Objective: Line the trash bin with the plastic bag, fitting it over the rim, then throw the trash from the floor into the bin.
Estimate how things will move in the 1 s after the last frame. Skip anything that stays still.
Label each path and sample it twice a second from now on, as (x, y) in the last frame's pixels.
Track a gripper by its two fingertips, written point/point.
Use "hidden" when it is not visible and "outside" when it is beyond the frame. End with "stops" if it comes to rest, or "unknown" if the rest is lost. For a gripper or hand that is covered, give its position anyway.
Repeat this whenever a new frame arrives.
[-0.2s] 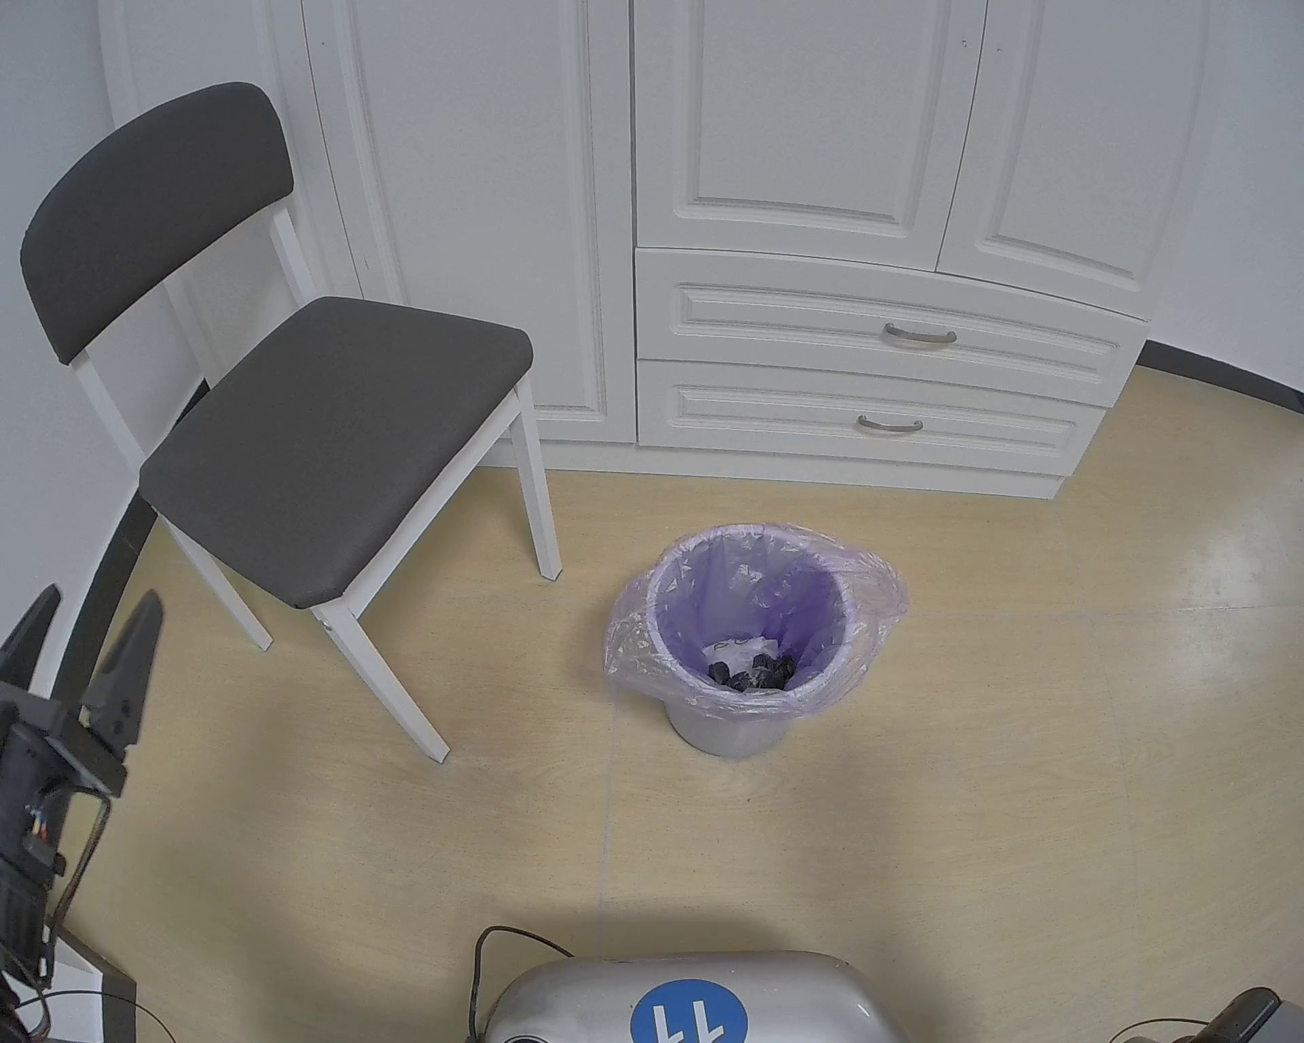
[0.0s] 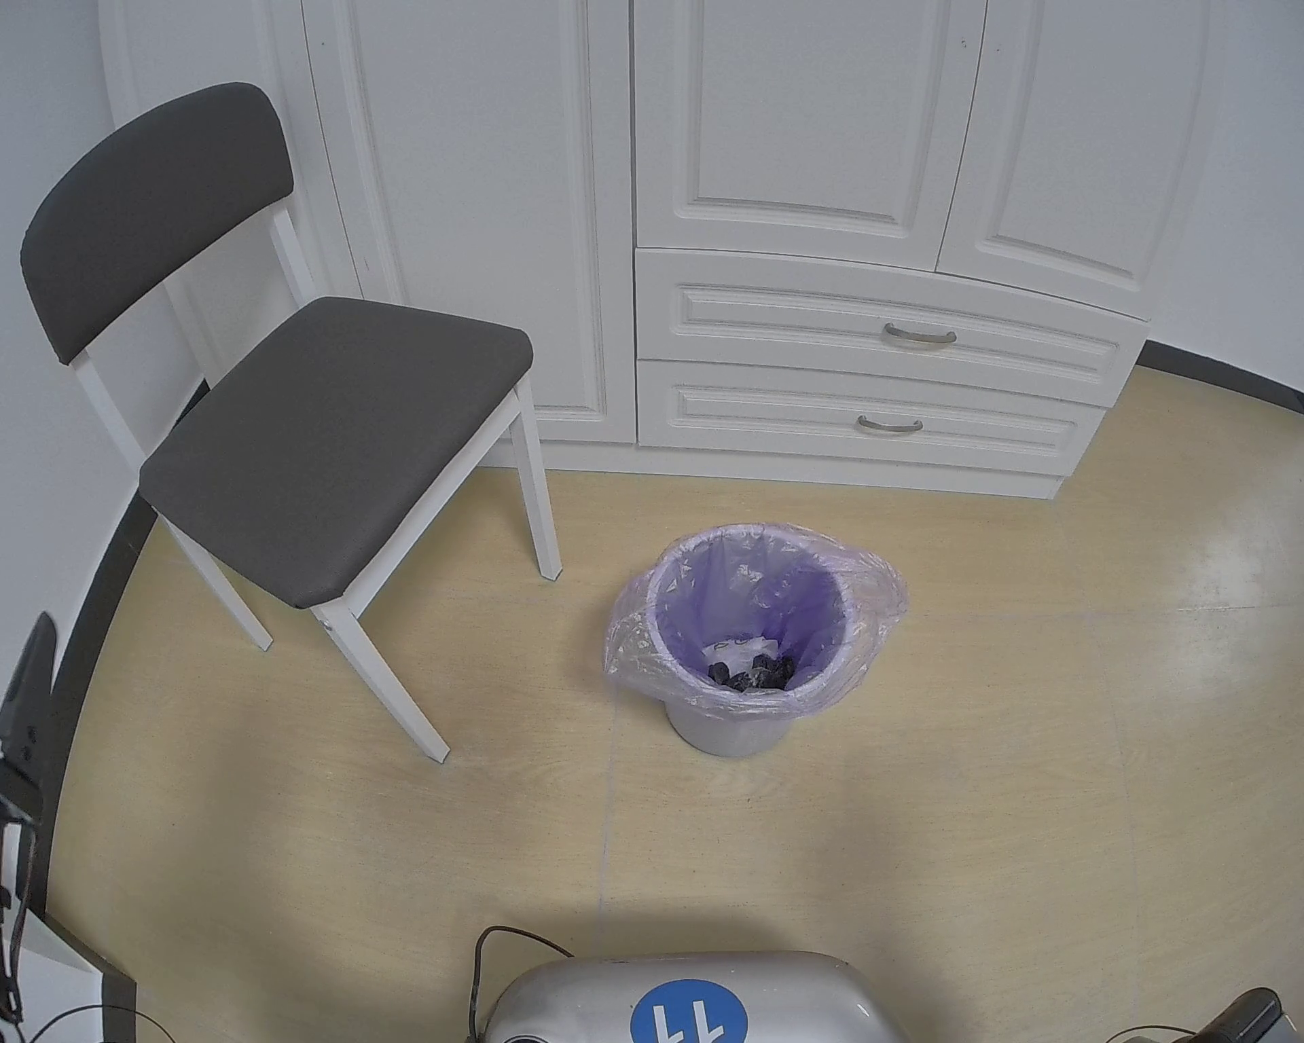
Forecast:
robot's left gripper: outside/(43, 622) outside/(20, 811) (24, 861)/(103, 883)
robot's right gripper: outside (1301, 797)/outside (1246, 856)/outside

